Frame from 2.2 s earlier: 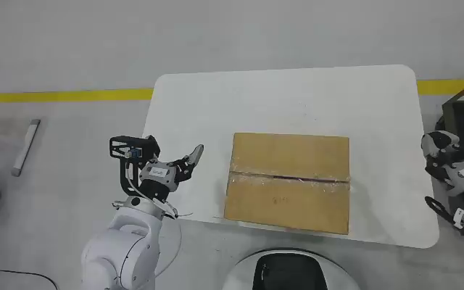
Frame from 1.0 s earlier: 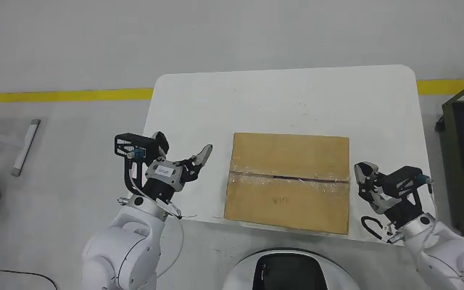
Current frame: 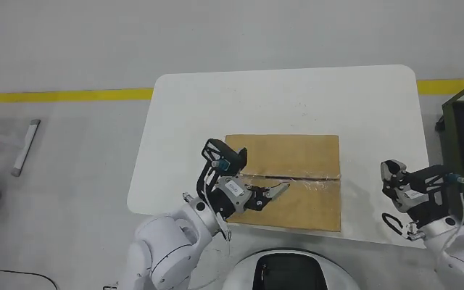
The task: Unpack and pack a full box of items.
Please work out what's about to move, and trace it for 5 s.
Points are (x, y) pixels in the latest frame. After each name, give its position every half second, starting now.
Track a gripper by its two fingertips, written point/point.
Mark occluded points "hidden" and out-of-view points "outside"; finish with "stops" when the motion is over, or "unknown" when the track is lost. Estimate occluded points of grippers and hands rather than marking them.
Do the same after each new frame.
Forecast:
brown cardboard box: (281, 181) (281, 181) (273, 182) stops
clear packing tape strip: (281, 178) (281, 178) (273, 179) (272, 179) (272, 179) (272, 179) (269, 178) (263, 177) (251, 175) (237, 170) (208, 155)
robot's left gripper: (241, 150)/(290, 187) (277, 158)/(324, 200) (277, 158)/(324, 200) (301, 168)/(350, 208) (298, 161)/(345, 199) (306, 170)/(330, 188) (314, 177)/(319, 181) (304, 167)/(305, 167) (282, 158)/(282, 159) (243, 145)/(244, 145) (184, 127)/(184, 127)
robot's right gripper: (380, 163)/(381, 163) (366, 168)/(366, 168) (328, 172)/(328, 171) (380, 166)/(380, 166) (382, 168)/(382, 167) (379, 170)/(380, 169) (378, 169)/(379, 169) (376, 160)/(377, 160) (345, 169)/(346, 169) (325, 176)/(325, 175) (322, 174)/(323, 174)

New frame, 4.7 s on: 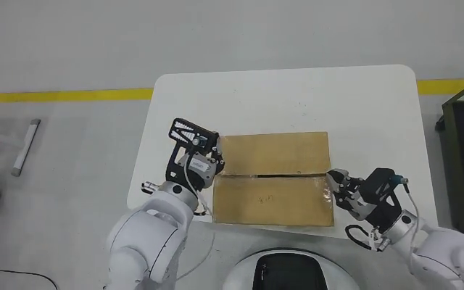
brown cardboard box: (273, 180) (273, 180) (273, 180) (273, 180) (273, 180) (273, 180) (273, 180) (273, 180) (275, 176) (276, 172) (278, 169)
clear packing tape strip: (228, 165) (194, 148) (165, 151) (164, 158) (185, 170) (192, 173) (192, 173) (192, 173) (192, 173) hidden hidden
robot's left gripper: (218, 137)/(219, 137) (162, 126)/(163, 126) (129, 133)/(130, 133) (113, 144)/(115, 144) (74, 152)/(133, 151) (201, 139)/(251, 167) (256, 138)/(288, 181) (258, 137)/(285, 182) (253, 130)/(278, 173) (268, 145)/(276, 158) (279, 146)/(282, 152)
robot's right gripper: (323, 174)/(324, 174) (322, 173)/(322, 173) (322, 173)/(322, 173) (325, 172)/(325, 172) (325, 173)/(326, 172) (365, 154)/(366, 153) (381, 157)/(381, 157) (383, 158)/(383, 158) (381, 157)/(381, 157) stops

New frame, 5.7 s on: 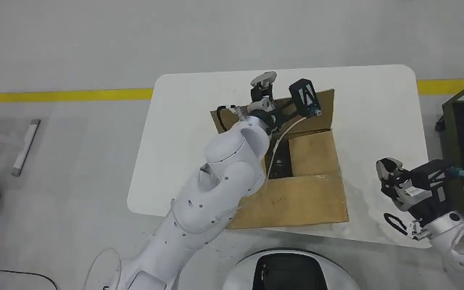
brown cardboard box: (280, 165) (280, 163) (280, 165) (280, 165) (280, 166) (280, 167) (280, 167) (280, 164) (278, 160) (276, 155) (275, 156)
clear plastic bottle: (280, 186) (280, 186) (280, 186) (280, 186) (280, 186) (280, 187) (280, 188) (280, 185) (279, 181) (278, 176) (277, 175)
robot's left gripper: (264, 70)/(286, 119) (258, 76)/(280, 121) (229, 99)/(278, 135) (197, 113)/(248, 145) (194, 114)/(246, 146) (199, 115)/(251, 148) (203, 114)/(255, 148) (221, 118)/(265, 158) (237, 134)/(272, 180) (260, 144)/(289, 196) (281, 161)/(306, 220)
robot's right gripper: (376, 162)/(376, 162) (374, 162)/(374, 162) (359, 183)/(372, 161) (331, 205)/(352, 161) (317, 199)/(333, 164) (325, 188)/(330, 176) (331, 212)/(334, 195) (334, 202)/(334, 202) (333, 196)/(333, 195) (341, 187)/(357, 163) (364, 179)/(397, 146)

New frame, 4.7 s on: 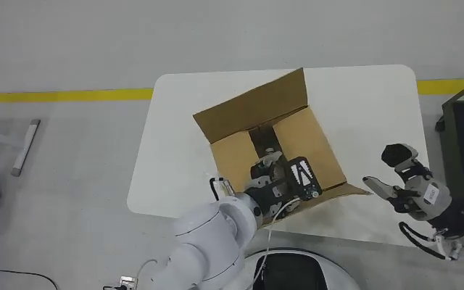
brown cardboard box: (275, 154) (276, 158) (277, 162) (278, 167) (267, 175) (266, 175) (272, 174) (279, 173) (282, 172) (280, 172) (277, 171)
clear plastic bottle: (278, 175) (277, 175) (276, 176) (276, 176) (265, 183) (264, 185) (268, 183) (273, 180) stops
robot's left gripper: (270, 150)/(297, 205) (285, 169)/(309, 228) (268, 157)/(300, 211) (263, 150)/(299, 200) (241, 144)/(282, 186) (226, 152)/(261, 191) (226, 156)/(252, 184) (243, 158)/(244, 158) (223, 137)/(247, 159) (179, 115)/(222, 151) (168, 120)/(205, 156)
robot's right gripper: (363, 185)/(389, 146) (346, 187)/(374, 157) (346, 195)/(346, 194) (363, 165)/(364, 165) (325, 194)/(325, 194) (349, 179)/(349, 178) (350, 164)/(351, 164) (328, 166)/(329, 166) (320, 174)/(321, 174) (324, 170)/(324, 170) (325, 170)/(325, 170)

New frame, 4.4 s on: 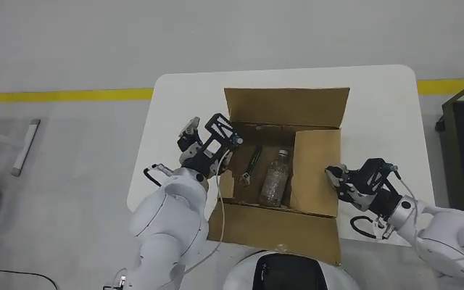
robot's left gripper: (188, 119)/(231, 156) (168, 117)/(206, 154) (168, 127)/(203, 161) (173, 119)/(216, 154) (260, 131)/(308, 178) (304, 163)/(357, 200) (287, 161)/(339, 179) (279, 174)/(322, 173) (294, 178)/(337, 175) (304, 160)/(351, 157) (366, 170)/(433, 191)
robot's right gripper: (324, 171)/(324, 170) (325, 169)/(325, 169) (326, 169)/(326, 169) (349, 152)/(349, 152) (396, 151)/(396, 151) (396, 161)/(397, 161) (371, 170)/(372, 170) (356, 174)/(357, 173) (367, 166)/(367, 166) (387, 158)/(396, 155) (425, 147)/(441, 148)

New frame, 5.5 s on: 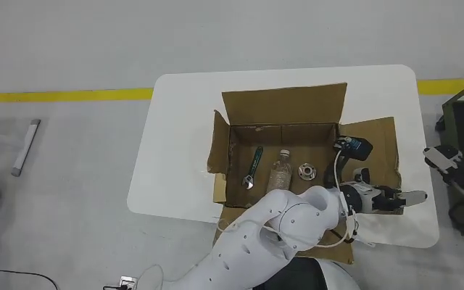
brown cardboard box: (288, 170) (288, 170) (287, 170) (287, 170) (286, 170) (286, 171) (286, 171) (286, 172) (290, 171) (297, 170) (298, 170)
robot's left gripper: (366, 177)/(431, 199) (363, 179)/(427, 201) (344, 159)/(406, 180) (251, 127)/(306, 142) (220, 132)/(271, 147) (200, 135)/(248, 145) (215, 133)/(265, 146) (266, 146)/(315, 172) (272, 164)/(318, 186) (276, 166)/(321, 188) (268, 168)/(311, 184)
robot's right gripper: (427, 152)/(434, 151) (393, 154)/(399, 153) (390, 157)/(390, 157) (384, 158)/(385, 158) (388, 160)/(388, 160) (386, 161)/(386, 161) (385, 161)/(386, 161) (386, 160)/(387, 160) (388, 161)/(388, 161) (397, 154)/(398, 154) (396, 157)/(396, 157)

